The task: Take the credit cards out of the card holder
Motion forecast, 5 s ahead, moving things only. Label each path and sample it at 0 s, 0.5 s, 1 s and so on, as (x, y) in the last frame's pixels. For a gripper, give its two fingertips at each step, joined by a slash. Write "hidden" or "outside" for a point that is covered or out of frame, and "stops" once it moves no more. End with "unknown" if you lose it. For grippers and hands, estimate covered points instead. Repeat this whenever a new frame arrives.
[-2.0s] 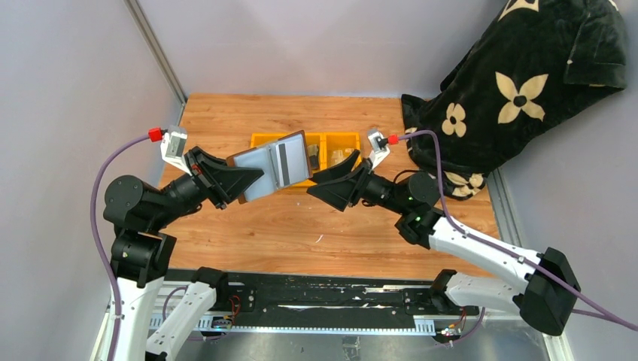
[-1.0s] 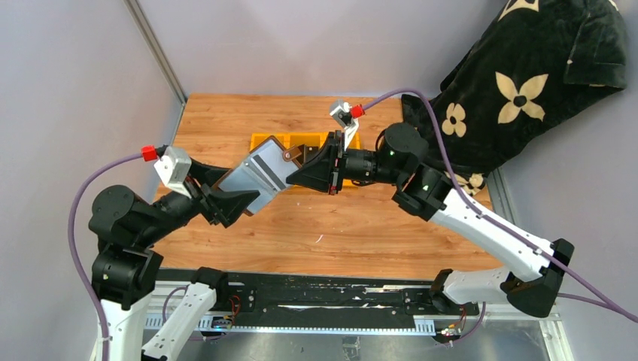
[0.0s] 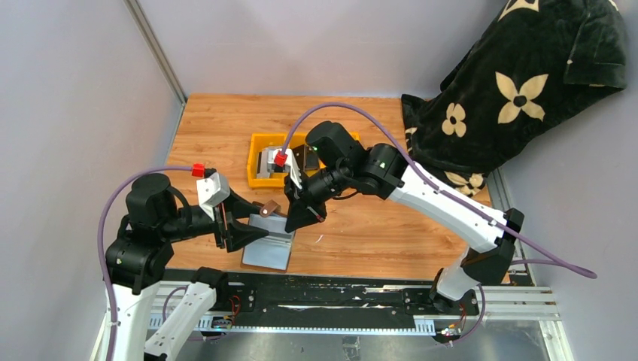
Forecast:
brown leather card holder: (270, 239) (274, 245) (272, 248) (272, 231) (275, 211) (283, 218) (290, 226) stops
robot's left gripper: (264, 211)/(269, 231) (259, 210)/(266, 233) (271, 224)/(271, 233) (269, 221)/(269, 221) (265, 194)/(265, 195) (265, 193)/(271, 206) (272, 207)/(274, 217) (274, 222)/(274, 223) (274, 211)/(275, 217) (275, 212)/(277, 220) (276, 217)/(277, 228)
robot's right gripper: (286, 230)/(286, 230) (295, 234)/(295, 234) (290, 236)/(290, 236) (282, 232)/(281, 219) (278, 201)/(278, 200) (279, 195)/(279, 195) (281, 221)/(281, 221) (281, 230)/(281, 225) (297, 223)/(297, 223) stops

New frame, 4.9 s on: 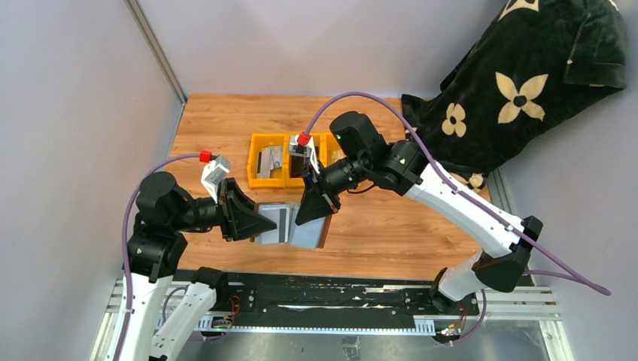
brown leather card holder: (290, 225) (290, 226) (287, 217) (286, 199) (283, 200) (280, 204) (277, 205) (274, 204) stops
robot's left gripper: (276, 217)/(277, 224) (276, 225)/(276, 227) (276, 221)/(276, 221) (272, 201)/(273, 201) (274, 205)/(274, 205) stops
robot's right gripper: (296, 221)/(296, 221) (296, 223)/(296, 223) (304, 204)/(306, 195) (302, 202)/(303, 190) (283, 213)/(284, 203) (280, 210)/(281, 205) (274, 210)/(274, 207) (279, 205)/(278, 203) (278, 199)/(279, 195) (267, 194)/(270, 192) (271, 194)/(271, 194)

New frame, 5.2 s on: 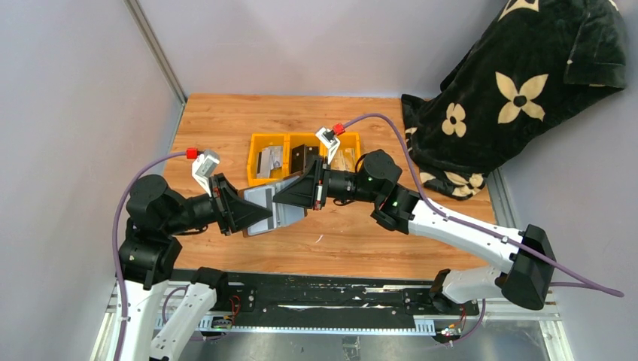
robot's right gripper: (273, 196)/(273, 196) (277, 197)/(278, 195) (268, 197)/(271, 193) (272, 194)/(273, 193) (279, 202)/(280, 199) (275, 201)/(276, 198) (274, 207)/(275, 205) (271, 209)/(271, 208) (280, 210)/(280, 210) (285, 211)/(285, 210) (280, 210)/(280, 210)

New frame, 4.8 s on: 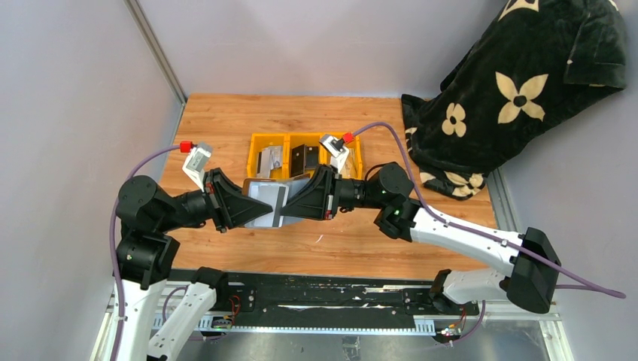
brown leather card holder: (276, 203) (282, 207) (284, 207) (283, 207) (284, 207) (278, 213) (259, 229) (261, 232) (259, 226) (260, 227) (263, 213)
robot's left gripper: (272, 206)/(272, 207) (271, 207)/(272, 211) (272, 208)/(272, 209) (271, 208)/(271, 208) (271, 207)/(271, 207) (270, 207)/(271, 209) (270, 205)/(270, 205) (268, 198)/(268, 198) (267, 197)/(267, 197) (265, 190)/(265, 190) (263, 186)/(263, 186)
robot's right gripper: (280, 210)/(280, 209) (286, 213)/(286, 213) (290, 214)/(290, 214) (293, 212)/(290, 209) (288, 209)/(288, 209) (298, 211)/(298, 211) (291, 216)/(284, 207) (291, 226)/(291, 206) (272, 243)/(270, 229) (278, 262)/(275, 253) (279, 233)/(280, 230)

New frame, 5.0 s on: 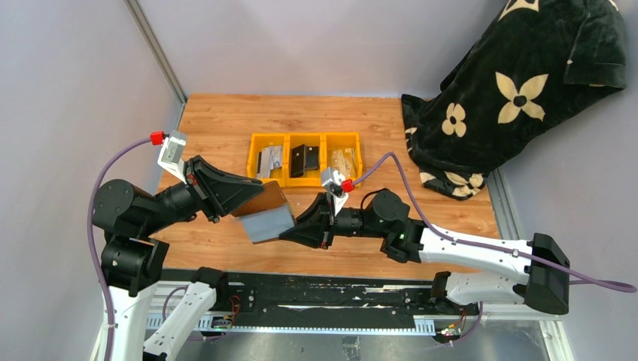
brown leather card holder: (263, 212) (262, 206) (254, 192) (250, 199) (248, 189) (246, 192) (247, 205) (254, 200) (269, 188) (271, 198) (275, 203)
robot's left gripper: (263, 186)/(263, 186) (259, 191)/(261, 198) (243, 194)/(258, 222) (239, 194)/(252, 215) (240, 195)/(244, 200) (226, 183)/(229, 185) (233, 192)/(244, 204) (239, 199)/(239, 199) (246, 180)/(246, 180) (250, 191)/(250, 191) (252, 193)/(252, 193)
robot's right gripper: (279, 233)/(279, 230) (274, 217)/(274, 215) (261, 204)/(263, 202) (257, 213)/(259, 211) (253, 208)/(255, 207) (254, 214)/(256, 212) (257, 225)/(259, 223) (263, 227)/(265, 223) (286, 211)/(289, 203) (296, 218)/(303, 196) (294, 241)/(293, 216)

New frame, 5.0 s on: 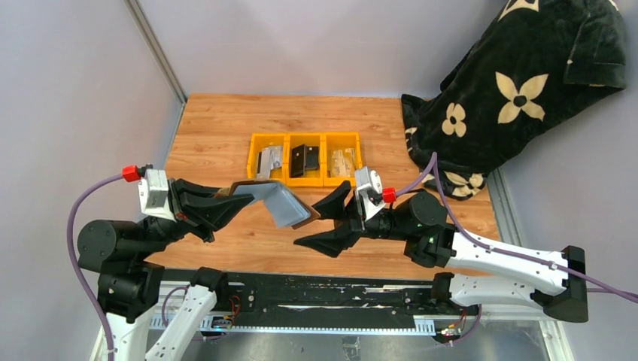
brown leather card holder: (275, 202) (275, 200) (274, 202) (273, 199) (272, 193) (273, 187) (270, 183) (225, 179) (237, 197) (264, 205) (267, 198)
robot's left gripper: (252, 193)/(252, 193) (252, 192)/(252, 192) (252, 192)/(252, 192) (253, 190)/(253, 190) (253, 189)/(253, 189) (253, 190)/(253, 190) (241, 178)/(259, 212) (233, 171)/(260, 199) (238, 181)/(257, 203) (255, 195)/(265, 215) (265, 207)/(266, 209)
robot's right gripper: (294, 239)/(293, 216) (294, 217)/(294, 217) (290, 225)/(293, 197) (288, 232)/(288, 219) (291, 212)/(293, 206) (288, 203)/(293, 190) (279, 188)/(280, 187) (245, 184)/(246, 183) (267, 200)/(268, 199) (282, 207)/(283, 206) (284, 207)/(285, 206)

